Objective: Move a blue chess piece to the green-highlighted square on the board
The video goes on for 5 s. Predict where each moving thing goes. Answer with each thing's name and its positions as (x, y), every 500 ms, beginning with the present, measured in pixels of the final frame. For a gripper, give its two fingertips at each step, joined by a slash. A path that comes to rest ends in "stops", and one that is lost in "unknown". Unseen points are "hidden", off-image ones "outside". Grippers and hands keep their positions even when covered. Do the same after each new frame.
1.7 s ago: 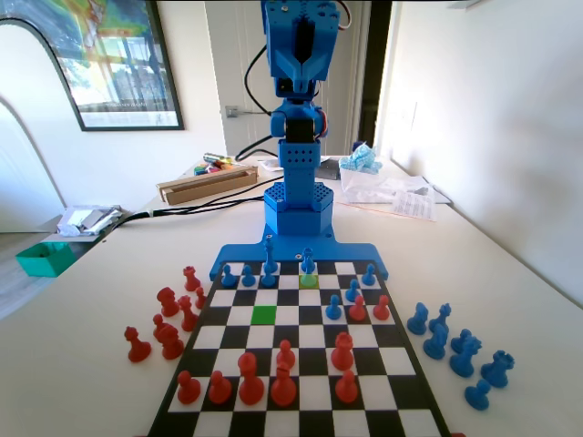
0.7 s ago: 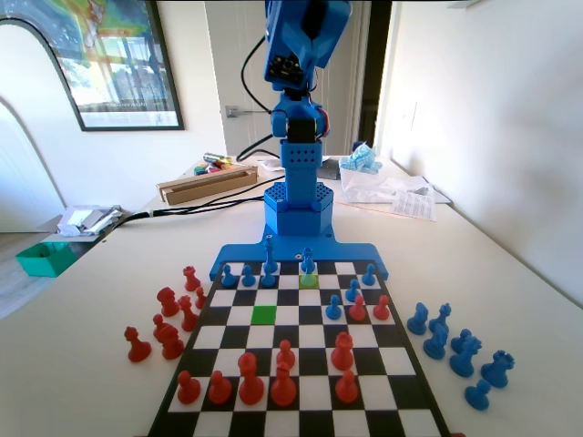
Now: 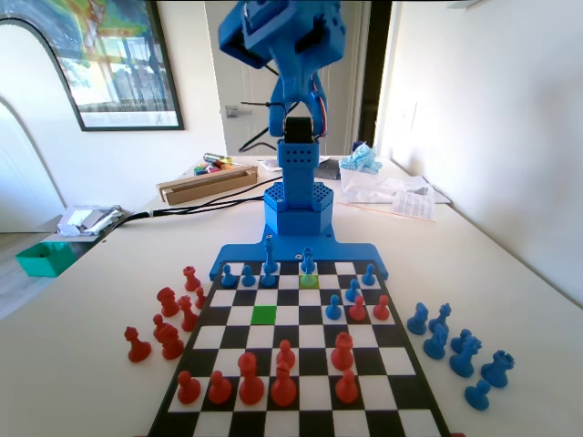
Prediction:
blue chess bishop: (309, 275) (309, 275) (309, 275) (309, 275) (309, 275) (309, 275) (309, 275) (309, 275) (308, 274) (302, 273) (277, 284)
gripper: (292, 128)/(292, 128) (287, 179)/(287, 179) (289, 234)/(290, 233) (302, 269)/(306, 264) (307, 278)/(311, 273) (314, 282)/(318, 276) (312, 286)/(317, 280) (309, 289)/(314, 283) (309, 289)/(310, 288) (303, 285)/(305, 283) (269, 298)/(272, 296)

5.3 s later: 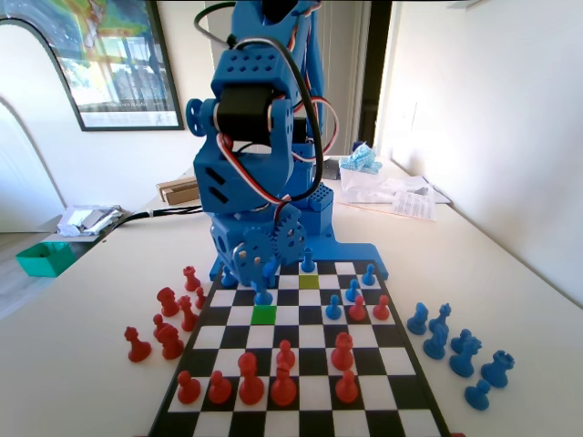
blue chess bishop: (262, 290) (263, 305) stops
gripper: (262, 310)/(265, 308) (262, 322)/(265, 320) (262, 325)/(265, 323) (263, 324)/(279, 314) (279, 291)/(296, 281) (290, 193)/(298, 192) (295, 116)/(298, 116) (296, 124)/(297, 124) (295, 117)/(295, 117) stops

